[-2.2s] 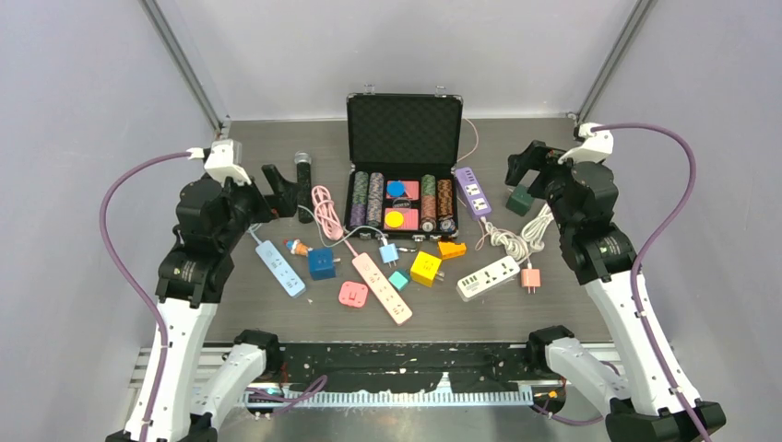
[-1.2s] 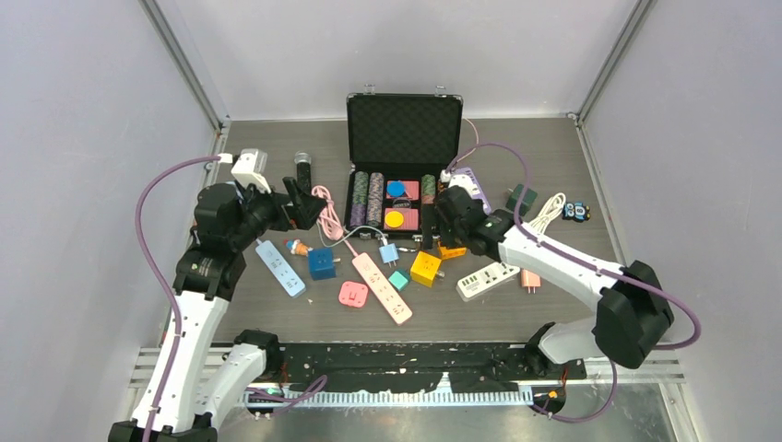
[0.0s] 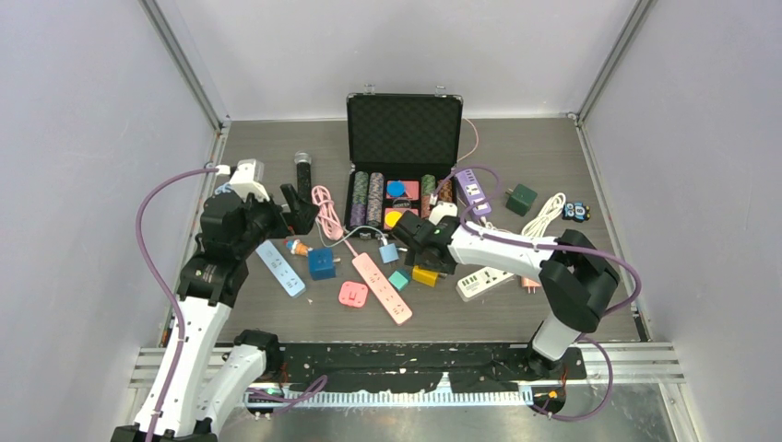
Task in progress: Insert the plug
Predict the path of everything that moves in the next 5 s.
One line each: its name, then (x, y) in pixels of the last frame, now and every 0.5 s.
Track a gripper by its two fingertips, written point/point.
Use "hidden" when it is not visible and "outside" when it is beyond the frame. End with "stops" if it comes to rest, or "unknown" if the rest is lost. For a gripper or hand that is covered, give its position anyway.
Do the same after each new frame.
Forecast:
yellow cube plug adapter: (425, 269) (413, 256) (387, 248) (382, 239) (387, 222) (389, 217) (389, 218) (387, 220) (383, 220) (386, 230) (386, 241)
robot's left gripper: (282, 208)/(317, 206) (293, 210)/(326, 211) (330, 217)/(355, 233) (336, 226)/(361, 240) (364, 228)/(385, 237) (373, 219)/(397, 227) (374, 215)/(398, 222) (379, 217)/(396, 222) (375, 215)/(392, 227) (378, 224)/(391, 246) (381, 236)/(390, 262)
robot's right gripper: (417, 261)/(443, 266) (409, 240)/(434, 241) (381, 247)/(398, 237) (381, 239)/(397, 230) (387, 216)/(405, 219) (389, 208)/(406, 216) (388, 210)/(405, 220) (387, 213)/(404, 223) (384, 216)/(407, 228) (391, 224)/(408, 232) (384, 238)/(393, 241)

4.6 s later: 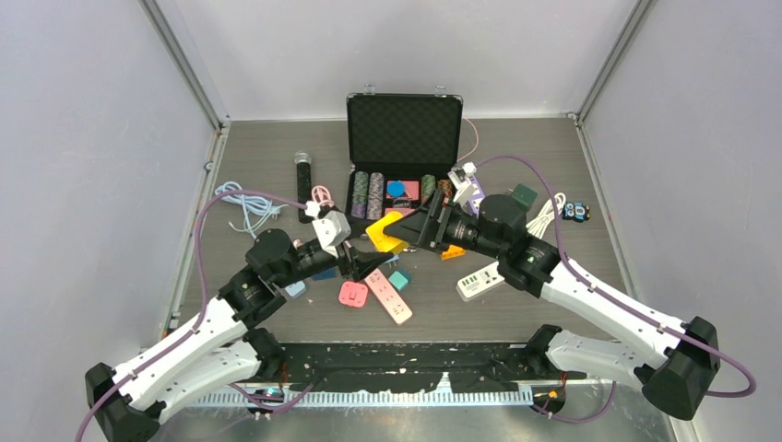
yellow cube plug adapter: (387, 233) (386, 244) (384, 245) (381, 248) (379, 249) (369, 248) (328, 247) hidden (282, 255) (280, 258) (276, 258)
robot's left gripper: (381, 227)/(392, 251) (380, 235)/(389, 262) (367, 223)/(387, 255) (365, 237)/(385, 264) (370, 244)/(382, 260) (360, 242)/(374, 261) (308, 226)/(326, 240) (280, 244)/(297, 258) (273, 248)/(287, 263) (273, 253)/(286, 267) (267, 251)/(280, 265)
robot's right gripper: (386, 229)/(401, 236) (383, 239)/(391, 242) (378, 239)/(389, 240) (374, 242)/(388, 243) (368, 245)/(383, 246) (377, 235)/(397, 239) (403, 238)/(421, 243) (409, 249)/(427, 254) (409, 258)/(428, 264) (413, 267)/(433, 272) (414, 267)/(434, 271)

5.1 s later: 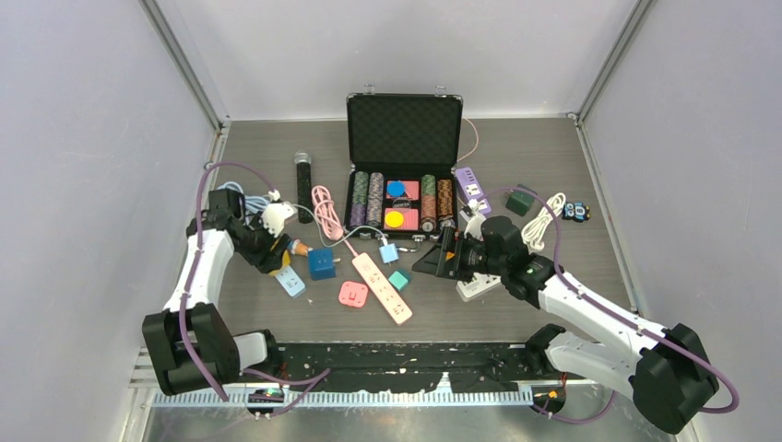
robot's left gripper: (266, 252)/(280, 265) (267, 249)/(281, 263) (268, 250)/(281, 264) (269, 253)/(282, 267) (269, 254)/(282, 267) (255, 244)/(279, 267) (244, 207)/(278, 230) (209, 226)/(252, 216) (184, 250)/(227, 228) (190, 248)/(234, 228) (191, 246)/(236, 229)
robot's right gripper: (414, 267)/(434, 271) (414, 268)/(435, 274) (414, 268)/(435, 274) (414, 268)/(434, 273) (414, 267)/(434, 272) (414, 265)/(434, 269) (407, 255)/(429, 252) (330, 240)/(359, 225) (275, 269)/(301, 244) (265, 268)/(290, 243) (259, 268)/(277, 250)

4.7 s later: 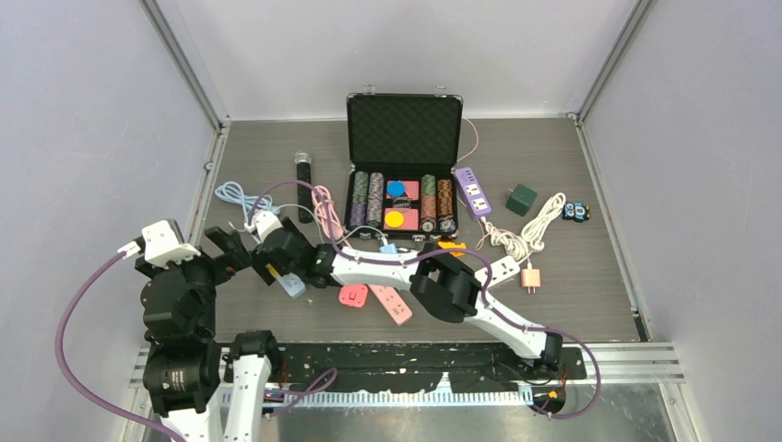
robot's left gripper: (191, 247)/(235, 229) (191, 246)/(236, 229) (190, 246)/(236, 229) (190, 246)/(236, 229) (191, 241)/(236, 224) (239, 226)/(277, 219) (284, 245)/(310, 238) (287, 257)/(314, 250) (287, 257)/(315, 250) stops
robot's right gripper: (261, 269)/(285, 244) (259, 268)/(278, 250) (262, 269)/(279, 251) (263, 274)/(284, 249) (261, 252)/(286, 225) (349, 281)/(358, 273) (367, 286)/(370, 283) (369, 281)/(384, 272) (400, 264)/(427, 261) (396, 267)/(422, 271) (406, 264)/(423, 266)

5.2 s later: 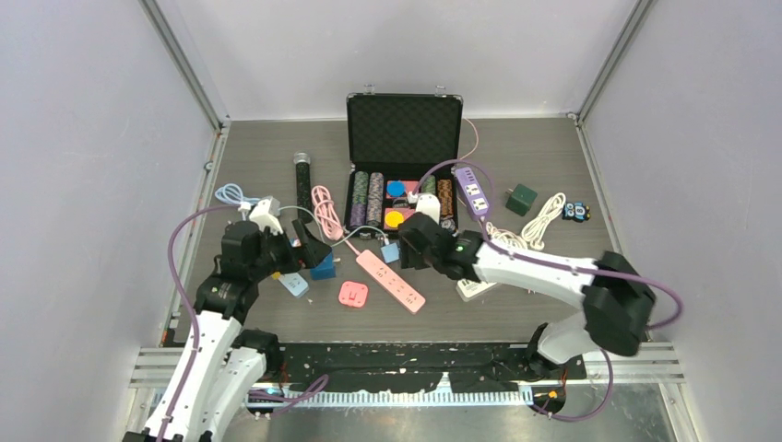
small teal plug: hidden (375, 253) (366, 265) (365, 263) (362, 257) (353, 235) (343, 223) (337, 222) (336, 222) (328, 230) (313, 246)
robot's left gripper: (302, 252)/(329, 247) (328, 242)/(348, 241) (348, 251)/(363, 251) (359, 264)/(369, 264) (360, 260)/(364, 260) (350, 232)/(353, 234) (343, 220)/(344, 222) (340, 220)/(341, 223) (337, 219)/(338, 221) (323, 220)/(339, 229) (249, 221)/(289, 224)
robot's right gripper: (402, 256)/(420, 252) (371, 262)/(379, 245) (361, 277)/(362, 255) (356, 277)/(356, 255) (353, 284)/(358, 244) (358, 266)/(366, 239) (357, 227)/(358, 216) (339, 221)/(339, 215) (339, 219)/(339, 217) (341, 224)/(343, 221) (315, 244)/(322, 238)

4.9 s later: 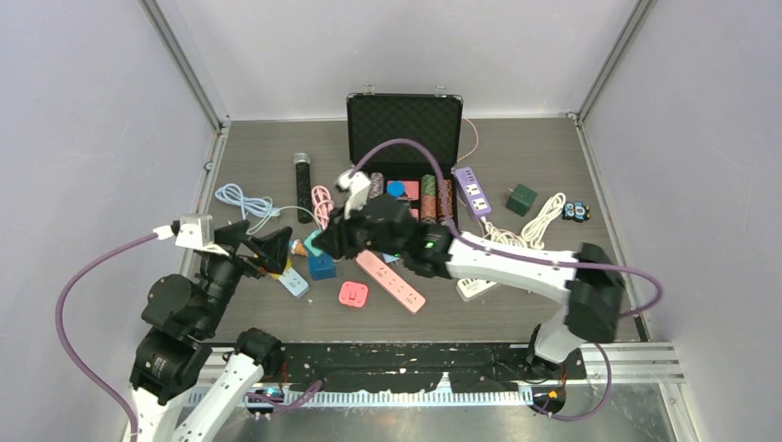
small teal plug: (315, 243) (299, 272) hidden hidden hidden hidden hidden hidden hidden hidden hidden
robot's left gripper: (250, 220)/(289, 224) (199, 241)/(242, 226) (180, 253)/(221, 230) (177, 255)/(218, 231) (178, 256)/(219, 232) (178, 256)/(219, 232) (175, 257)/(217, 233) (175, 255)/(218, 232) (177, 251)/(221, 229) (178, 245)/(222, 224) (178, 245)/(222, 223)
robot's right gripper: (315, 242)/(323, 237) (303, 280)/(310, 273) (288, 274)/(295, 267) (290, 273)/(297, 267) (290, 276)/(297, 269) (288, 274)/(295, 268) (287, 278)/(294, 271) (289, 282)/(296, 274) stops

